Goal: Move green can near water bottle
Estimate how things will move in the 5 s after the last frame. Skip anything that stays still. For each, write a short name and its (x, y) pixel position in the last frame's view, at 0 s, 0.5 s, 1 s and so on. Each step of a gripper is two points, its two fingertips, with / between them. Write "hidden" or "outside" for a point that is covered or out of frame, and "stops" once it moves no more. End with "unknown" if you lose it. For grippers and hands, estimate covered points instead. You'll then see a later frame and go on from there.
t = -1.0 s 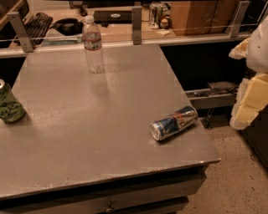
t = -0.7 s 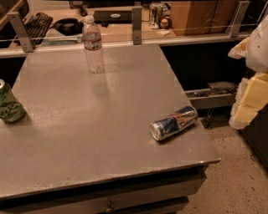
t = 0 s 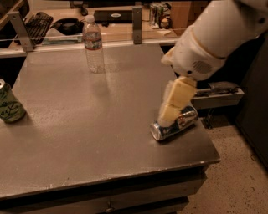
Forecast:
green can: (8, 101) (8, 101) (8, 101) (8, 101) (8, 101) (8, 101) (8, 101) (8, 100) (9, 97) (20, 90) (35, 82)
robot gripper with yellow fingers: (163, 123)/(163, 61) (94, 117)/(97, 59) (70, 114)/(73, 56) (57, 112)/(60, 53) (27, 110)/(29, 51) (11, 115)/(16, 60) (3, 113)/(7, 73) (0, 109)/(4, 82) (0, 107)/(7, 82) (9, 100)/(21, 73) (26, 92)/(40, 65)

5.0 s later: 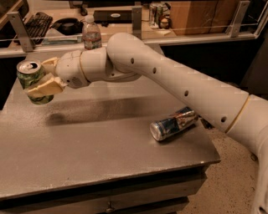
green can: (35, 82) (38, 81) (52, 72) (75, 61) (106, 54) (111, 54) (117, 55) (119, 58) stops
robot gripper with yellow fingers: (26, 92)/(40, 65) (29, 91)/(43, 64) (42, 81)/(56, 55) (67, 69)/(80, 43) (98, 61)/(111, 37) (103, 61)/(116, 39) (109, 60)/(121, 41) (111, 62)/(123, 45) (110, 63)/(123, 48) (110, 69)/(125, 45) (109, 75)/(128, 41)

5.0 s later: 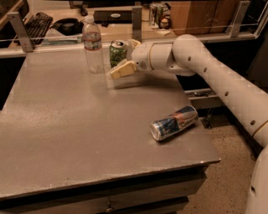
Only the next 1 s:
robot gripper with yellow fingers: (109, 75)/(128, 41) (117, 73)/(138, 36) (139, 71)/(162, 27)

